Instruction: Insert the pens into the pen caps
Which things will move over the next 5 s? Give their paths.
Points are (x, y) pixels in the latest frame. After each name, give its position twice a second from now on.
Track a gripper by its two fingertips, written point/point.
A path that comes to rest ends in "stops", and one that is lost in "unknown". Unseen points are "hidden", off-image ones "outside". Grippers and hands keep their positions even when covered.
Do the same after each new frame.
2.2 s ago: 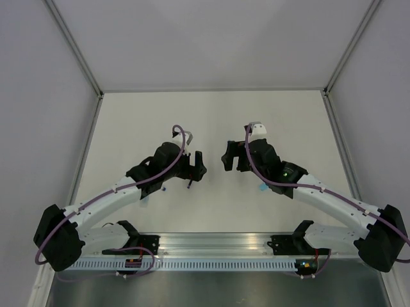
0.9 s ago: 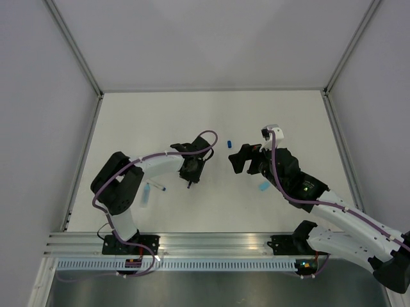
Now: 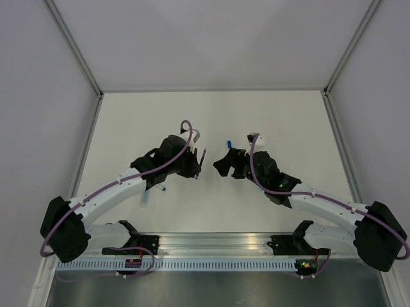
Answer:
purple pen: (201, 164) (205, 169) (205, 169) (203, 170) (197, 169) (186, 164) (177, 161) stops
robot's left gripper: (200, 169)/(200, 169) (204, 175)/(204, 175) (204, 174)/(206, 175) (208, 175)/(208, 175) (204, 174)/(204, 174) (189, 165)/(189, 165) (182, 164)/(182, 164) stops
robot's right gripper: (215, 163)/(231, 163) (202, 160)/(213, 161) (203, 159)/(203, 159) (200, 159)/(201, 159) (212, 132)/(229, 129) (230, 134)/(243, 125) (240, 151)/(248, 142) (238, 156)/(245, 147) (237, 158)/(244, 150) (240, 160)/(244, 155) (237, 159)/(241, 154)

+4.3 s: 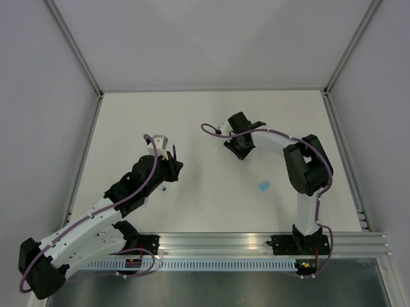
purple pen: (176, 160) (175, 160) (174, 159) (174, 160) (181, 164) (195, 171) (198, 174) (198, 174) stops
clear pen cap: (238, 159) (238, 159) (238, 159) (238, 159) (238, 159) hidden (213, 134) (207, 139) (201, 145) (198, 149) (196, 154)
robot's left gripper: (181, 163)/(181, 163) (181, 163)/(181, 163) (180, 163)/(180, 163) (180, 163)/(180, 163) (186, 167)/(186, 167) (202, 174)/(202, 174) (207, 178)/(207, 178) stops
robot's right gripper: (240, 158)/(243, 154) (238, 160)/(242, 155) (236, 159)/(240, 154) (237, 158)/(238, 156) (238, 158)/(239, 157) (231, 137)/(233, 137) (209, 138)/(210, 137) (202, 144)/(203, 143) (199, 146)/(200, 146) (197, 151)/(197, 150) (195, 157)/(196, 156)

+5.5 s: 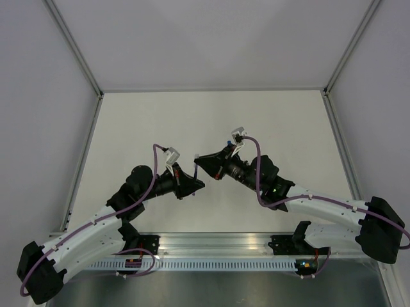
purple pen: (195, 178) (194, 175) (195, 176) (196, 176) (197, 178) (200, 175) (199, 174) (196, 175) (194, 173) (195, 190) (197, 207)
clear pen cap: (196, 158) (195, 157) hidden hidden hidden (203, 160) (202, 160) (199, 161) (196, 159) (197, 188) (197, 217)
robot's left gripper: (204, 183)/(204, 183) (204, 181)/(204, 181) (205, 181)/(205, 181) (205, 182)/(205, 182) (206, 184)/(206, 184) (207, 179)/(207, 179) (206, 179)/(206, 179) (202, 182)/(202, 182) (201, 179)/(201, 179) (197, 165)/(204, 169) (193, 166)/(202, 169)
robot's right gripper: (196, 160)/(197, 159) (194, 166)/(201, 161) (188, 155)/(197, 148) (187, 151)/(193, 147) (194, 155)/(194, 155) (199, 151)/(199, 151) (199, 151)/(199, 151) (196, 155)/(196, 155) (193, 149)/(193, 149) (194, 152)/(194, 152) (210, 143)/(210, 143)

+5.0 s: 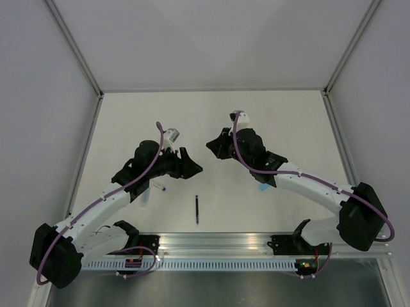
purple pen: (197, 209) (197, 209) (197, 209) (191, 209) (190, 208) (190, 209) (190, 209) (190, 209) (189, 208) (187, 206) (185, 204)
clear pen cap: (197, 220) (197, 220) (197, 220) (186, 218) (181, 216) (182, 218) (182, 218) (182, 218) hidden hidden hidden
robot's left gripper: (191, 166)/(202, 168) (183, 191)/(194, 193) (184, 201)/(195, 204) (189, 204)/(198, 206) (194, 202)/(199, 203) (187, 173)/(202, 164) (186, 205)/(194, 189) (188, 215)/(195, 200) (185, 217)/(192, 203) (183, 212)/(188, 200) (185, 204)/(185, 204)
robot's right gripper: (210, 144)/(210, 144) (227, 154)/(227, 154) (232, 157)/(232, 157) (234, 158)/(234, 158) (234, 158)/(234, 158) (235, 158)/(235, 158) (241, 156)/(241, 156) (243, 156)/(243, 156) stops

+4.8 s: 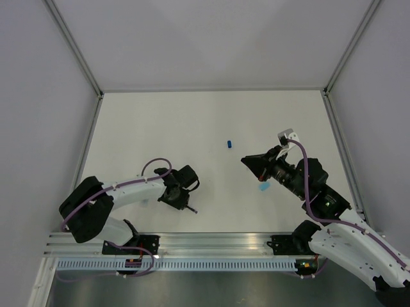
purple pen: (185, 205) (185, 202) (194, 183) (206, 187) (212, 192) (214, 192) (216, 191) stops
clear pen cap: hidden hidden hidden (207, 174) (211, 178) (214, 178) (215, 178) stops
robot's left gripper: (184, 206)/(185, 204) (185, 202)/(185, 202) (194, 182)/(194, 182) (207, 187)/(207, 187) (213, 193)/(213, 193) (215, 192)/(215, 192) (217, 191)/(217, 191) stops
robot's right gripper: (244, 157)/(244, 157) (243, 158)/(243, 158) (232, 161)/(232, 161) (217, 154)/(217, 154) (208, 153)/(208, 153) (208, 155)/(208, 155) (211, 159)/(211, 159) (211, 159)/(211, 159) (211, 158)/(211, 158) (211, 158)/(211, 158) (213, 161)/(213, 161)

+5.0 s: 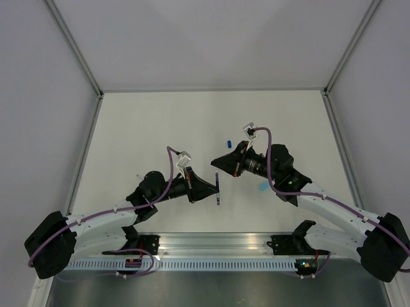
robot's right gripper: (213, 161)/(213, 161) (211, 154)/(211, 154) (211, 158)/(211, 158) (211, 159)/(211, 159) (211, 158)/(211, 158) (210, 158)/(210, 158) (210, 158)/(210, 158) (210, 164)/(211, 163) (212, 168)/(214, 165) (212, 172)/(214, 170) (213, 173)/(213, 173)

